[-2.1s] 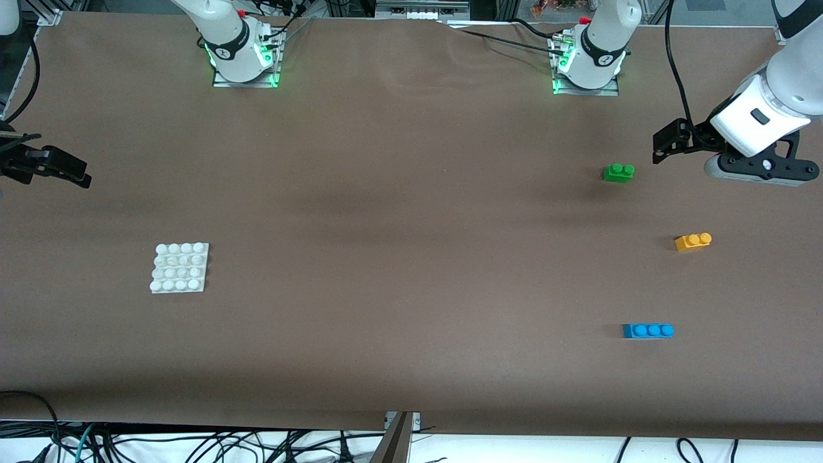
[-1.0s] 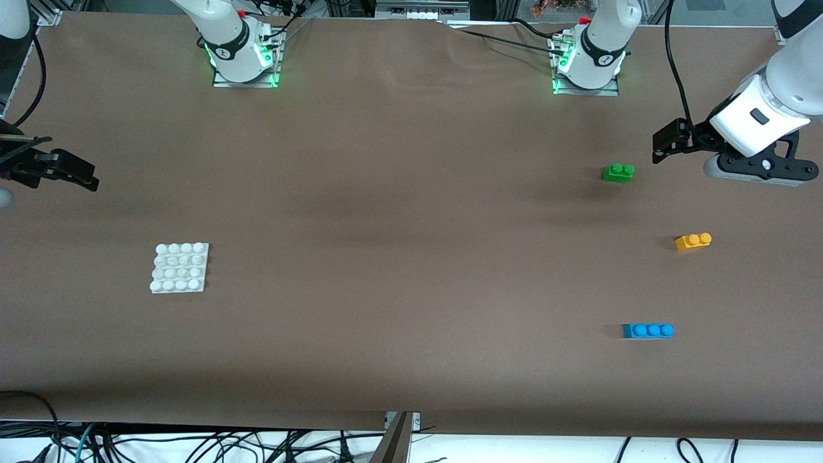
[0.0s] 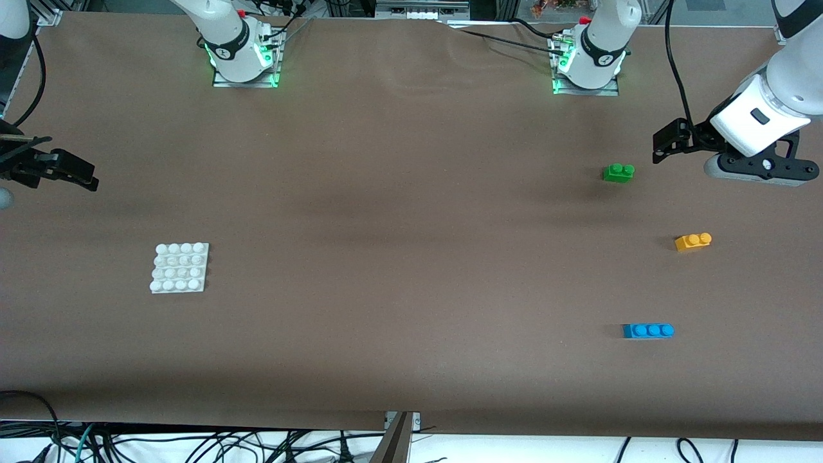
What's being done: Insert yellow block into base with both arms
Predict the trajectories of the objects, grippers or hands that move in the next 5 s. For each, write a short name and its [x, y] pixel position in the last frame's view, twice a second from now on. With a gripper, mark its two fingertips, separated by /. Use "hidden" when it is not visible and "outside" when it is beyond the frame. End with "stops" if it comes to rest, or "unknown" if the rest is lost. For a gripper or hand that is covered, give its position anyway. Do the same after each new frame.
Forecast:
white studded base plate: [180, 268] [180, 268] [180, 268] [180, 268] [180, 268] [180, 268] [180, 268] [180, 268] [183, 268] [200, 272] [217, 276]
robot's right gripper: [40, 183]/[93, 186] [40, 183]/[93, 186] [40, 183]/[93, 186] [41, 184]/[95, 187] [67, 203]/[117, 206] [99, 236]/[143, 239] [128, 260]/[167, 263] [144, 266]/[180, 269] [149, 263]/[184, 266] [153, 264]/[187, 266] [158, 269]/[193, 270]

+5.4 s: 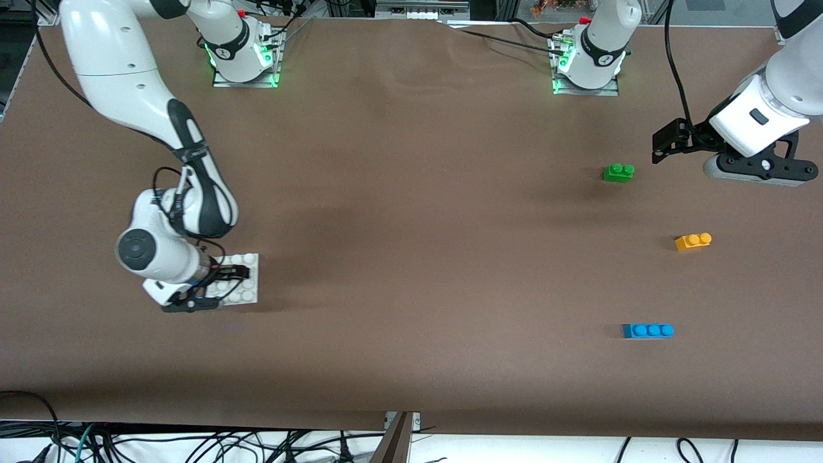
white studded base plate: [231, 279] [290, 275] [341, 266] [392, 256] [419, 248] [442, 241] [447, 238] [447, 237] [449, 232] stops
robot's left gripper: [655, 158]/[706, 164] [655, 158]/[706, 164] [657, 159]/[708, 164] [658, 159]/[709, 164] [658, 159]/[709, 164] [658, 159]/[709, 164] [659, 160]/[710, 164] [675, 176]/[723, 177] [687, 187]/[734, 185] stops
robot's right gripper: [207, 280]/[240, 278] [275, 273]/[308, 274] [326, 264]/[359, 266] [371, 253]/[404, 255] [397, 244]/[430, 245] [425, 232]/[458, 231] [430, 229]/[463, 226] stops

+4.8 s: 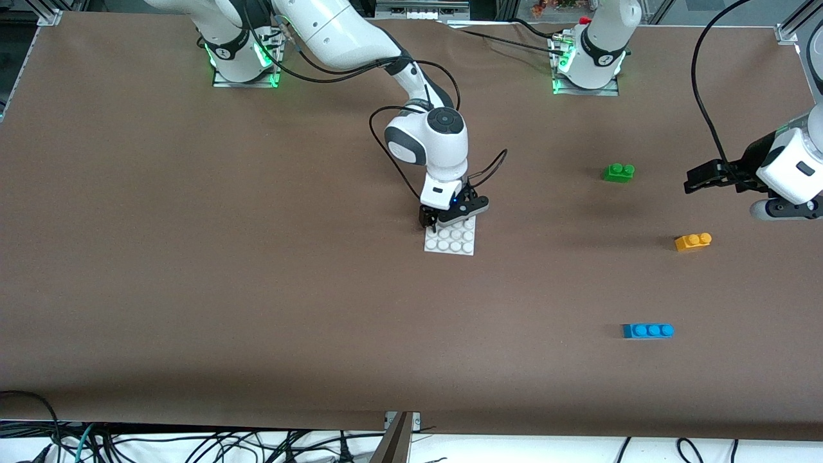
yellow block: [693, 242] [693, 242] [693, 242] [693, 242] [693, 242] [693, 242] [693, 242] [682, 242] [668, 243] [595, 238] hidden
robot's left gripper: [688, 188]/[735, 186] [708, 207]/[752, 202] [704, 234]/[743, 229] [699, 246]/[734, 244] [689, 248]/[724, 248] [680, 242]/[714, 242] [677, 240]/[709, 239] [681, 241]/[705, 241] [671, 237]/[697, 241] [588, 232]/[615, 236] [497, 231]/[523, 235]
robot's right gripper: [435, 231]/[465, 219] [422, 235]/[456, 223] [338, 263]/[383, 254] [215, 273]/[266, 269] [74, 255]/[135, 255] [11, 220]/[73, 223] [11, 203]/[70, 206] [8, 192]/[68, 193] [15, 190]/[74, 190] [18, 191]/[76, 191] [21, 187]/[79, 187]

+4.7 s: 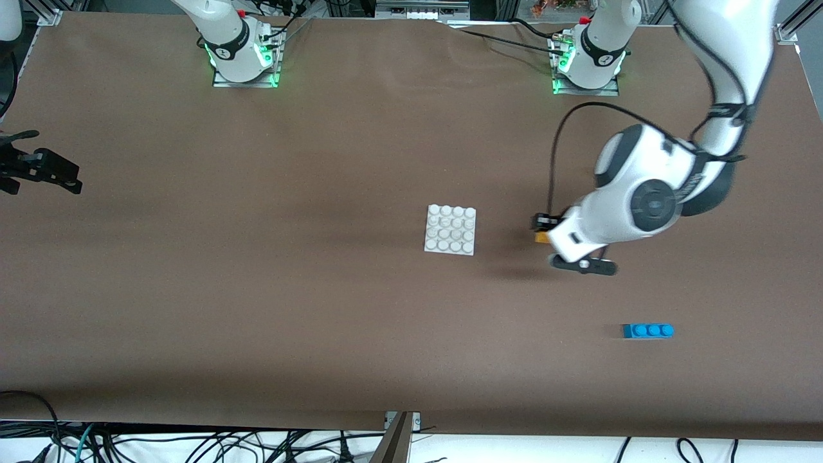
yellow block: [552, 234] hidden hidden hidden hidden [455, 225] stops
robot's left gripper: [542, 228]/[568, 232] [472, 233]/[498, 238] [444, 224]/[468, 228] [444, 217]/[468, 221] stops

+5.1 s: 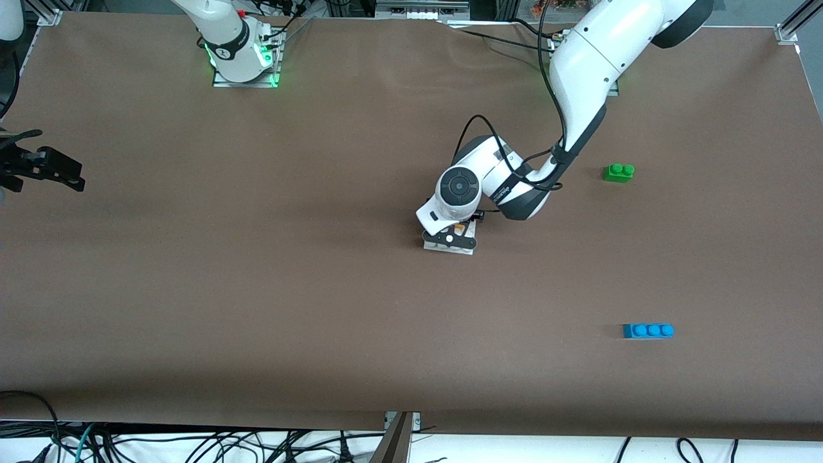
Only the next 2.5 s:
robot's left gripper: [439, 212]/[468, 217] [437, 214]/[470, 219] [464, 206]/[504, 206] [571, 209]/[619, 203] [651, 199]/[700, 199] [655, 185]/[704, 187]

